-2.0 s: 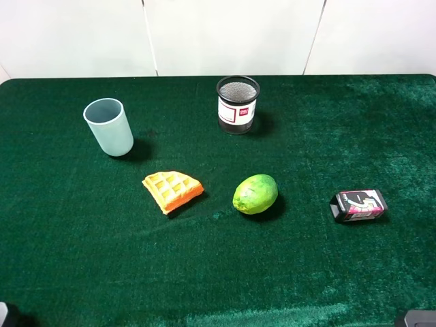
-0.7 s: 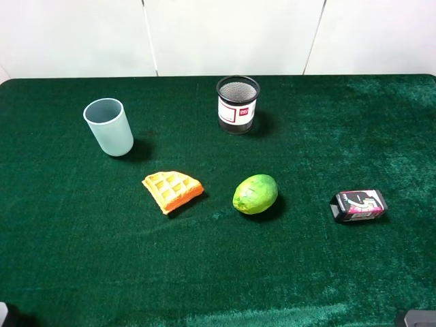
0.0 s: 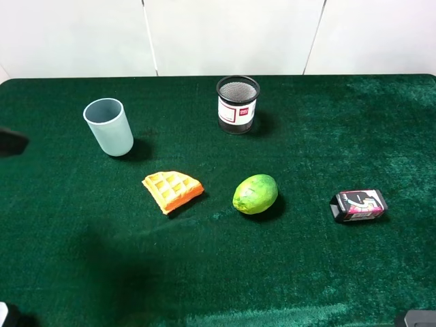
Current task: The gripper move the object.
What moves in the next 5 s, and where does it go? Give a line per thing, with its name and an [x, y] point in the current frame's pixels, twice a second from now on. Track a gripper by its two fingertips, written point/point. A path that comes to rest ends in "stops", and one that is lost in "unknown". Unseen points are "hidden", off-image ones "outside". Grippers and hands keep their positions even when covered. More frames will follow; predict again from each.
light blue cup: [109, 127] [109, 127] [109, 127] [109, 127] [110, 127] [112, 127] [113, 127] [111, 126] [113, 110] [126, 75] [190, 54]
black robot gripper: [20, 152]/[28, 142] [64, 125]/[72, 117] [111, 133]/[120, 125] [126, 153]/[133, 144] [125, 150]/[131, 142] [125, 148]/[128, 140] [124, 145]/[126, 138] [122, 143]/[123, 137] [123, 123]/[125, 118] [137, 83]/[140, 78] [203, 65]/[206, 60]

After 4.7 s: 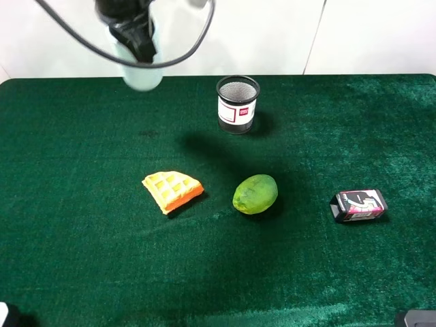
light blue cup: [137, 56] [219, 52] [296, 62] [308, 97] [311, 123] [309, 129] [311, 135] [314, 139] stops
black robot gripper: [147, 65]/[151, 60] [235, 65]/[238, 60] [316, 81]/[319, 76] [325, 122]/[327, 117] [324, 151]/[326, 146] [321, 157]/[323, 153] [320, 161]/[324, 154] [318, 162]/[328, 150] [317, 160]/[332, 146] [323, 143]/[340, 127] [327, 92]/[352, 66]

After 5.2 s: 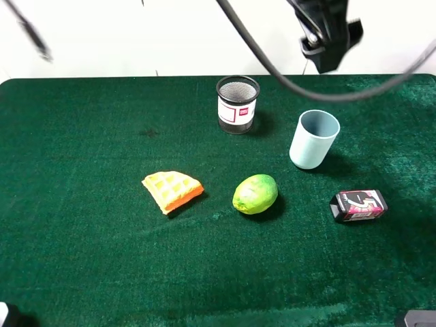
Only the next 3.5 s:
black robot gripper: [327, 72]/[356, 40] [215, 76]/[250, 64] [102, 80]/[143, 88] [10, 245]/[69, 226] outside outside outside outside

